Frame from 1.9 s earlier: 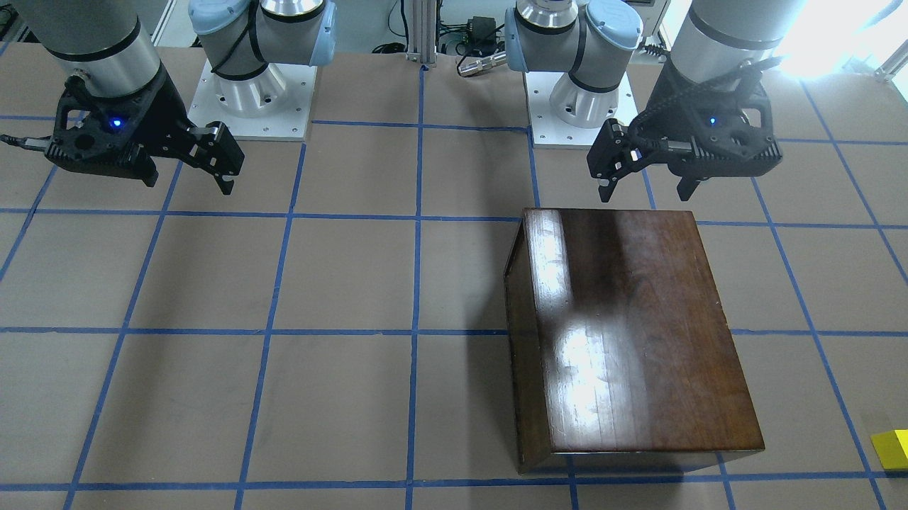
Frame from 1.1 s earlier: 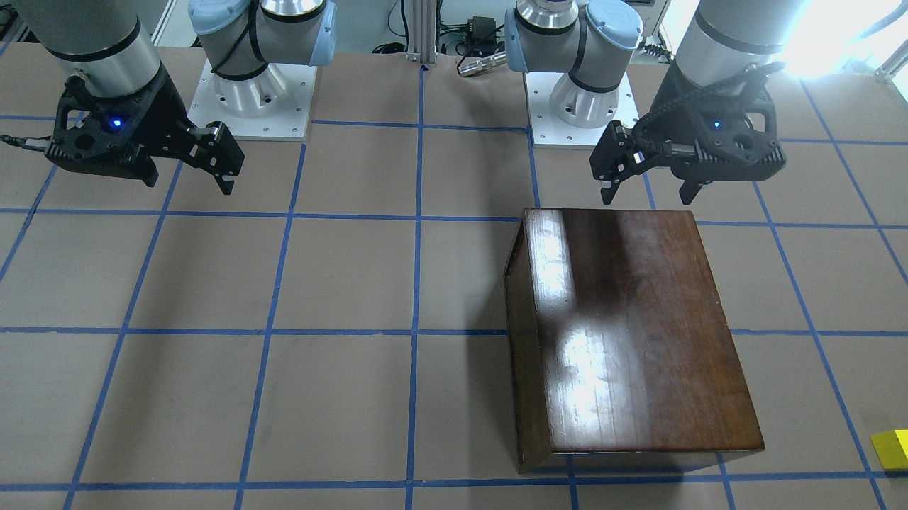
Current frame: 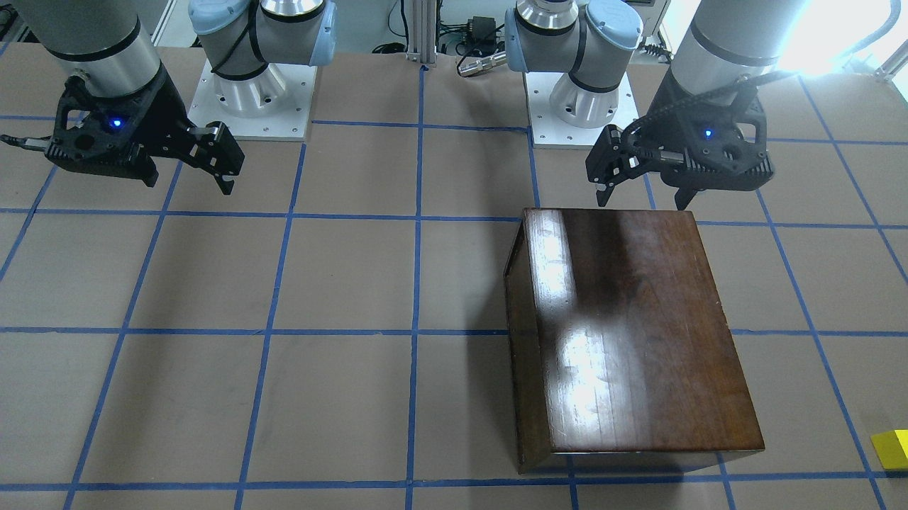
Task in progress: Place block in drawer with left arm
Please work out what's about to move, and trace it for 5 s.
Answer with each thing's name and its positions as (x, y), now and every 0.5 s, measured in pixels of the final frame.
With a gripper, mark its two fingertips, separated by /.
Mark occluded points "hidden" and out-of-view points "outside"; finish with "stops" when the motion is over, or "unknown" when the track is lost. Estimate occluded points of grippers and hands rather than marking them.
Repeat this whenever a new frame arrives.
robot's left gripper: (673, 206)/(602, 203) (674, 206)/(603, 203) (691, 222)/(621, 221) (749, 260)/(682, 259) (810, 286)/(745, 282) (837, 320)/(778, 311) (818, 340)/(769, 330) (780, 350)/(738, 339) (760, 349)/(721, 338) (755, 348)/(716, 336) (752, 348)/(720, 338)

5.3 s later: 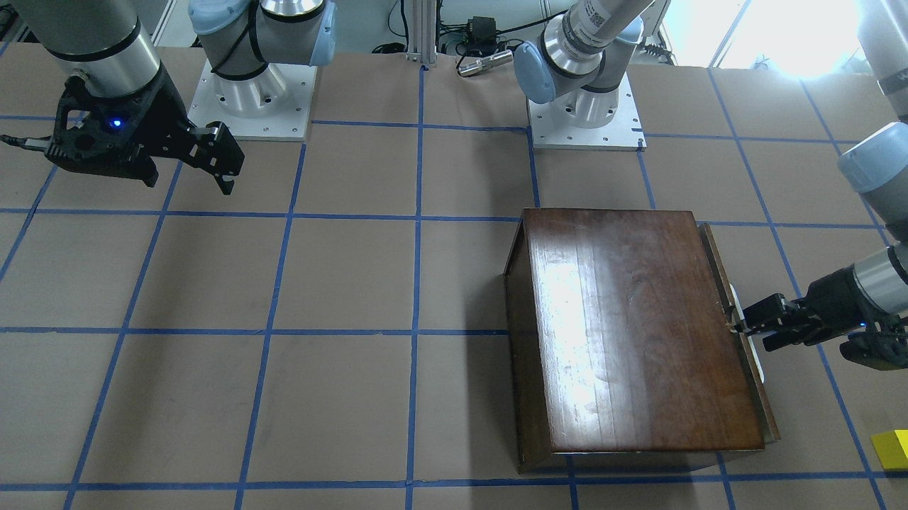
wooden drawer with metal handle: (657, 334) (671, 334) (685, 334) (698, 334) (707, 334) (711, 334) stops
robot's left gripper: (761, 346)/(729, 336) (777, 340)/(744, 330) (790, 336)/(757, 328) (799, 333)/(765, 326) (812, 330)/(778, 324) (820, 328)/(785, 321) (833, 325)/(795, 319) (896, 328)/(845, 323) outside/(891, 356) outside outside

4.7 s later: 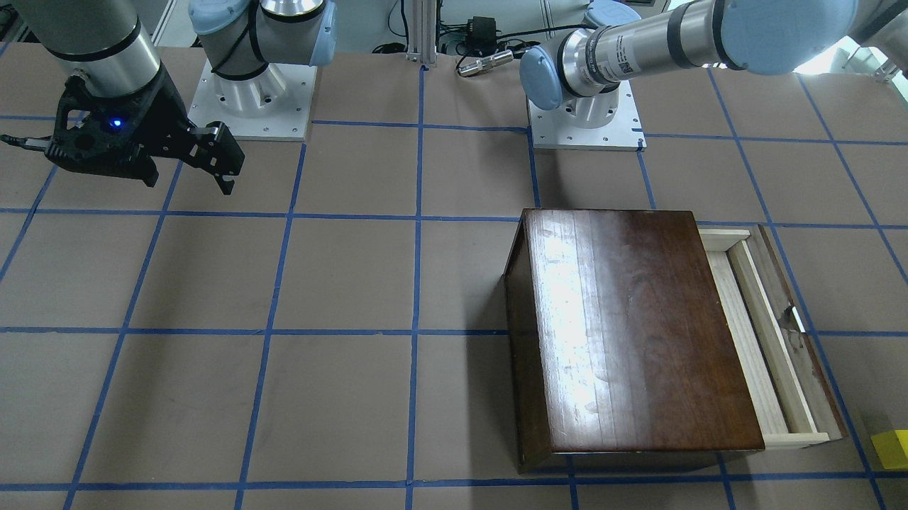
yellow block: (892, 449) (892, 449) (892, 449) (893, 449) (898, 447) (896, 437) (878, 401) (860, 365) (839, 338) (808, 340) (777, 342)
robot's left gripper: outside outside outside/(901, 450) outside/(886, 450) outside/(887, 451) outside/(904, 443) outside outside/(887, 338) (845, 336)/(812, 340) (781, 331)/(750, 334) (763, 342)/(731, 341)

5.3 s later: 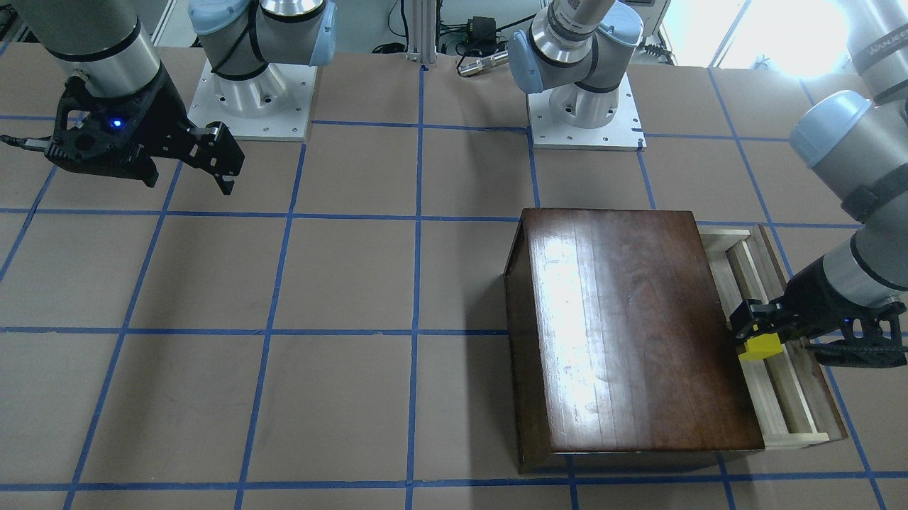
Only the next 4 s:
robot's left gripper: (763, 342)/(731, 341) (789, 336)/(731, 334) (798, 289)/(738, 285) (776, 217)/(712, 215) (730, 180)/(664, 179) (666, 182)/(599, 180) (659, 195)/(589, 192) (667, 198)/(595, 194) (668, 197)/(597, 194)

